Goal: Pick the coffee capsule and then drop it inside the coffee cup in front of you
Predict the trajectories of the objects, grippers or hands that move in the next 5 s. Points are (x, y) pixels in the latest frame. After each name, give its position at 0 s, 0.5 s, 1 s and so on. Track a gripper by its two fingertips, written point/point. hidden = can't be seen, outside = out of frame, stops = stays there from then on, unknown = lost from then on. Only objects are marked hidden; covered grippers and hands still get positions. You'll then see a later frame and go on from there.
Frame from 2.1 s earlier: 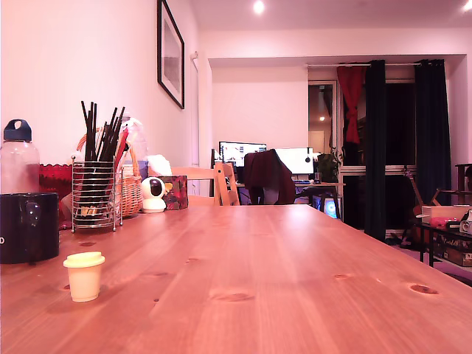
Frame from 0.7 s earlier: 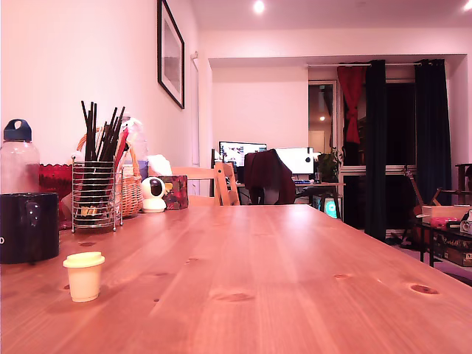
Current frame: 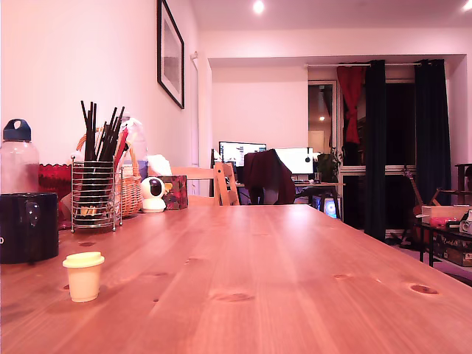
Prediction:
yellow coffee capsule: (84, 276) (84, 276) (84, 276) (84, 276) (84, 276) (84, 276) (84, 276) (85, 275) (87, 272) (90, 270) (62, 236)
gripper: outside outside/(21, 209) outside/(38, 226) (17, 239)/(61, 238) (42, 272)/(85, 278) (64, 285)/(105, 291) (79, 283)/(119, 289) (84, 284)/(113, 289) (90, 285)/(106, 287) (91, 280)/(106, 282) (85, 248)/(101, 249)

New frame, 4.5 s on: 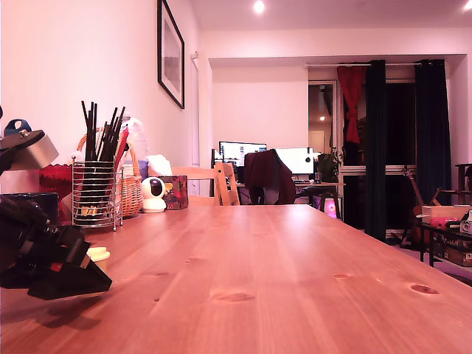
yellow coffee capsule: (90, 270) (62, 236) (35, 202) hidden hidden hidden hidden hidden hidden (1, 147) (7, 155)
gripper: (91, 280)/(106, 282) (85, 248)/(101, 249) (29, 209)/(46, 208) outside outside outside outside outside outside outside/(7, 152) (5, 152)/(22, 149)

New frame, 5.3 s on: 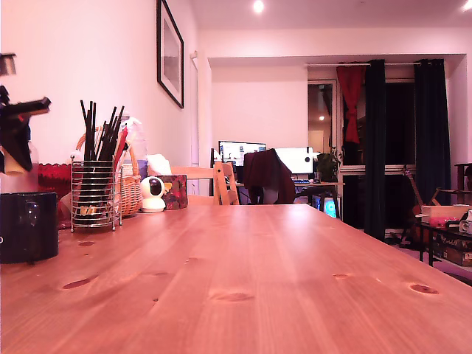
yellow coffee capsule: (13, 158) (11, 155) (8, 168) (9, 169) (10, 167) hidden hidden hidden hidden hidden hidden
gripper: (9, 170)/(26, 167) (7, 168)/(24, 166) (5, 180)/(22, 178) (6, 180)/(23, 178) (8, 178)/(24, 176) outside/(33, 175) (13, 178)/(41, 173) (43, 128)/(44, 128) (21, 162)/(21, 162) (49, 151)/(49, 151) (59, 153)/(60, 153)

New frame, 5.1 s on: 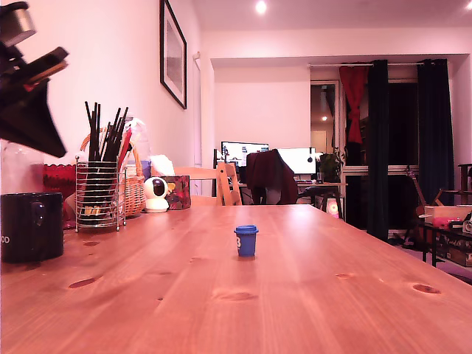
gripper: (62, 152)/(62, 152) (89, 135)/(89, 135) (125, 163)/(125, 163) (151, 159)/(152, 159) (155, 156)/(156, 156) (155, 208)/(175, 207) (158, 207)/(186, 208) (167, 220)/(195, 223) (180, 225)/(207, 228) (188, 210)/(215, 214) (204, 219)/(231, 223)

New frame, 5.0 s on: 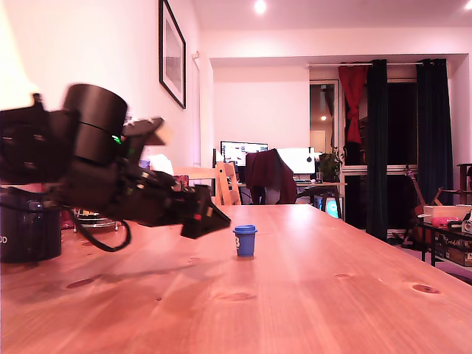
blue coffee capsule: (246, 240) (246, 240) (246, 240) (246, 240) (246, 240) (246, 241) (247, 241) (220, 219) (194, 196) (141, 182) (88, 168)
gripper: (204, 219)/(231, 223) (222, 231)/(248, 235) (230, 241)/(256, 245) (237, 242)/(263, 245) (239, 242)/(264, 245) (246, 242)/(257, 244) (240, 244)/(251, 246) (208, 214)/(220, 215) (188, 200)/(201, 200) (148, 195)/(161, 194) (95, 173)/(109, 172)

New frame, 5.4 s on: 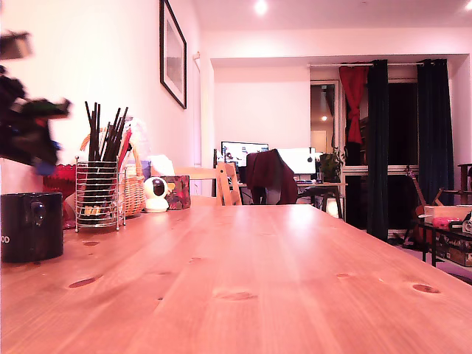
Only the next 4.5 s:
blue coffee capsule: (46, 157) (10, 162) (5, 172) (4, 159) (12, 157) (26, 168) (24, 175) (18, 178) (20, 179) hidden
gripper: (40, 161)/(57, 160) (1, 164)/(19, 164) outside/(10, 173) outside/(9, 162) (3, 153)/(21, 152) (16, 175)/(33, 174) (14, 182)/(31, 181) (8, 182)/(25, 181) (9, 182)/(26, 181) (2, 183)/(40, 180)

